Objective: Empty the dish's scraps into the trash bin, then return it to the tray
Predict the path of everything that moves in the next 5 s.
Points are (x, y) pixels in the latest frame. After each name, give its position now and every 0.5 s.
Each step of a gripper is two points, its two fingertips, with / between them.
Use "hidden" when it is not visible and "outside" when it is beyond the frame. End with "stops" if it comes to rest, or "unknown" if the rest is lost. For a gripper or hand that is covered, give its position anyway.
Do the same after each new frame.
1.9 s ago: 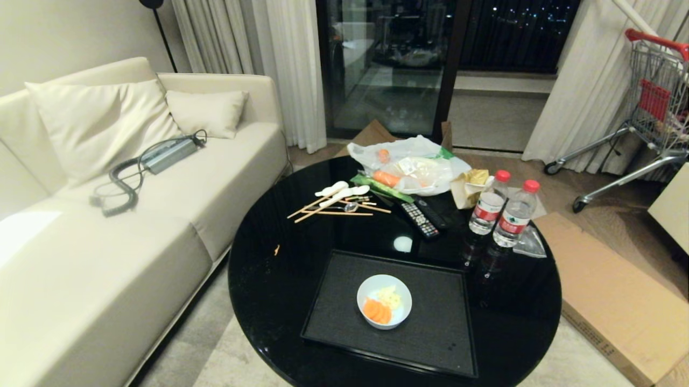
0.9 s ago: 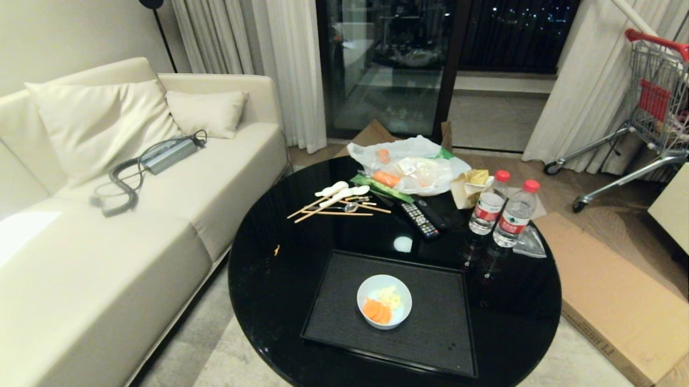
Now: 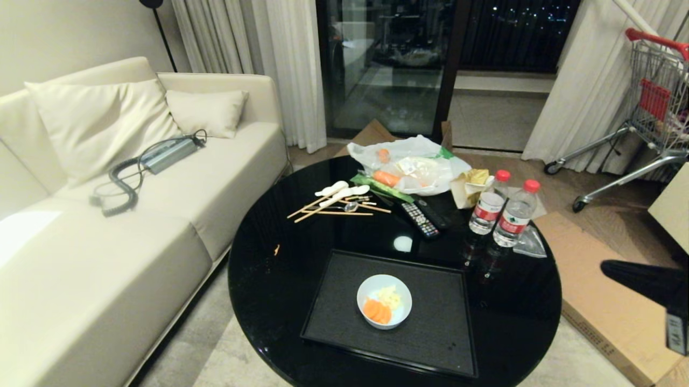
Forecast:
robot's right gripper: (598, 266)/(599, 265) (469, 234)/(470, 233) (425, 265)/(426, 264) (399, 279)/(421, 273) (388, 288)/(422, 276) (384, 294)/(423, 285) (391, 296)/(431, 288) (394, 293)/(434, 287) (395, 289)/(425, 286) (408, 287)/(410, 287) (405, 291)/(407, 291)

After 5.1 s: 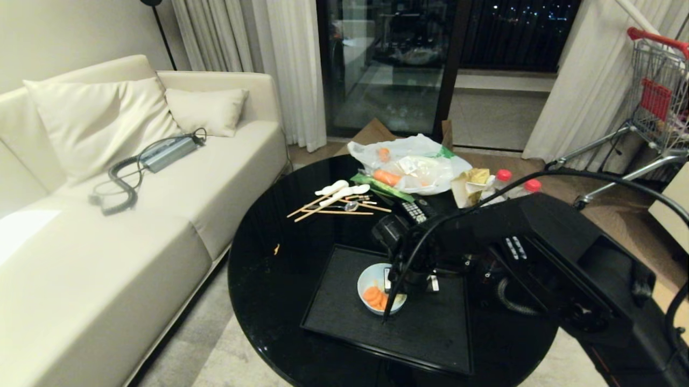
light blue bowl: (382, 289) (410, 271) (438, 253) (491, 246) (562, 290) (608, 336) (626, 364) (632, 370) (631, 371) stops
carrot and pale vegetable scraps: (382, 297) (410, 278) (438, 259) (490, 253) (558, 298) (599, 348) (613, 377) (618, 384) stops
black rectangular tray: (392, 305) (392, 305) (392, 305) (392, 305) (392, 305) (392, 305) (392, 305) (392, 305) (390, 294) (387, 276) (384, 259)
robot's right gripper: (405, 291)/(407, 291) (411, 280)/(412, 280) (442, 258)/(443, 259) (519, 254)/(521, 255) (596, 300)/(599, 301) (652, 373)/(655, 375) outside outside outside stops

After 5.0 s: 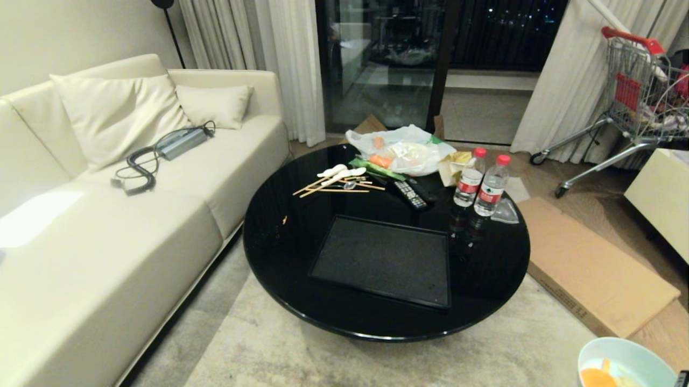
carrot and pale vegetable scraps: (615, 386) (608, 386) (604, 385) stops
black rectangular tray: (384, 259) (383, 259) (382, 260) (376, 261) (292, 270) (201, 302) (103, 341) (24, 386) hidden hidden hidden

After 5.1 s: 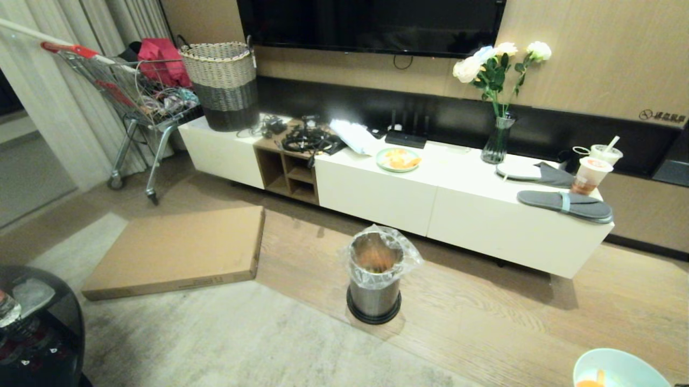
light blue bowl: (623, 385) (624, 386) (623, 384) (621, 376) (617, 361) (611, 345) (604, 327) (599, 309) (596, 313) (595, 316) (594, 319)
carrot and pale vegetable scraps: (601, 385) (601, 385) (602, 384) (605, 382) (605, 370) (601, 353) (593, 331) (586, 313) (584, 317) stops
robot's right gripper: outside outside outside outside outside (648, 366)/(651, 367) (637, 340)/(639, 342) (628, 326)/(631, 328) (625, 330)/(628, 331) stops

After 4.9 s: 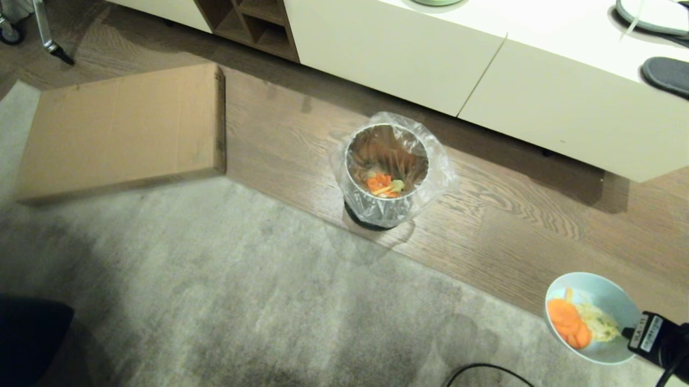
light blue bowl: (594, 319) (594, 320) (595, 319) (586, 289) (554, 250) (504, 223) (466, 208) (439, 194) (419, 178) (402, 170) (396, 181)
carrot and pale vegetable scraps: (581, 321) (581, 323) (582, 321) (574, 292) (545, 256) (496, 228) (460, 211) (436, 196) (418, 176) (400, 168) (394, 180)
robot's right gripper: (624, 333)/(626, 335) (624, 336)/(627, 337) (625, 334)/(627, 335) (620, 306)/(623, 307) (587, 252)/(590, 253) (525, 227)/(527, 227) (492, 204)/(493, 204) (462, 185)/(464, 185) (444, 158)/(446, 157) (426, 150)/(427, 149) (417, 162)/(419, 160)

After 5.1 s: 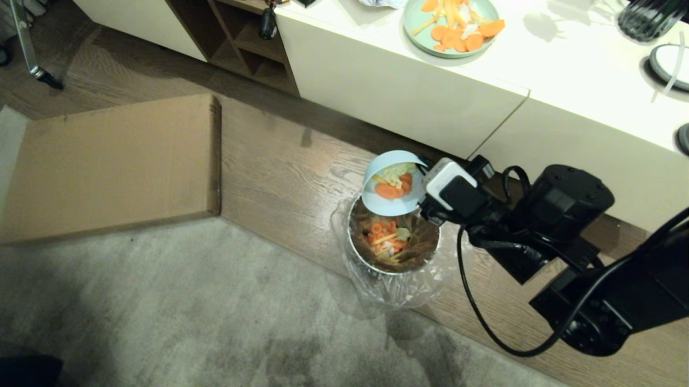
light blue bowl: (395, 183) (394, 182) (396, 191) (395, 191) (391, 185) (384, 182) (370, 181) (370, 175) (371, 168) (374, 185) (378, 193)
carrot and pale vegetable scraps: (393, 182) (392, 188) (393, 201) (391, 200) (385, 193) (379, 193) (370, 197) (369, 192) (369, 187) (377, 198) (383, 204)
robot's right gripper: (418, 161)/(419, 159) (416, 157)/(417, 155) (413, 169)/(414, 167) (412, 169)/(414, 166) (410, 160)/(412, 158) (408, 152)/(409, 150) (395, 150)/(397, 148) (396, 137)/(397, 135) (397, 135)/(398, 133) (390, 162)/(391, 160) (394, 167)/(395, 165)

